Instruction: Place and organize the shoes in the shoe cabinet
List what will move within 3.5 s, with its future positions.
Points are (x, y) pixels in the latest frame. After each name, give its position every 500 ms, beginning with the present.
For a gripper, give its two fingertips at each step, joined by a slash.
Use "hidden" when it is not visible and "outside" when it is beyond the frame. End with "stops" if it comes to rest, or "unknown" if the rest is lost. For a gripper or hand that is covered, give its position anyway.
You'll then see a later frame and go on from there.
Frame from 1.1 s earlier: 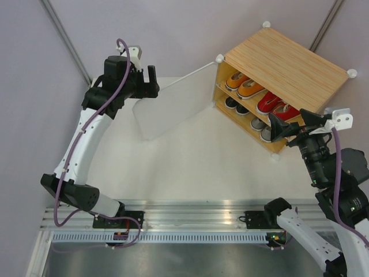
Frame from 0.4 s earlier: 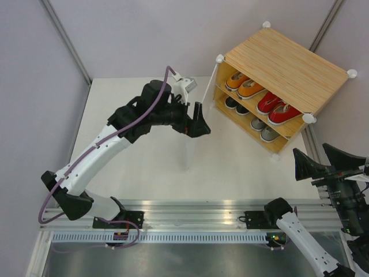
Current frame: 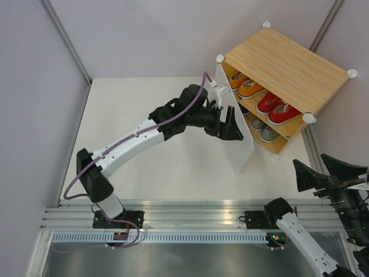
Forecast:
translucent white cabinet door: (231, 119) (236, 118) (241, 115) (246, 112) (250, 110) stops
robot's left gripper: (228, 131)/(243, 137) (180, 95)/(196, 93) (147, 111)/(167, 110) (126, 115)/(148, 114) (111, 121)/(134, 119) (79, 140)/(103, 135) (69, 162)/(89, 152) (75, 160)/(93, 148)
robot's right gripper: (296, 157)/(320, 152) (242, 147)/(259, 138) (243, 122)/(265, 123) (259, 108)/(282, 113) (262, 112)/(285, 115) (298, 128)/(324, 133) (320, 157)/(348, 160) (321, 160)/(350, 164)

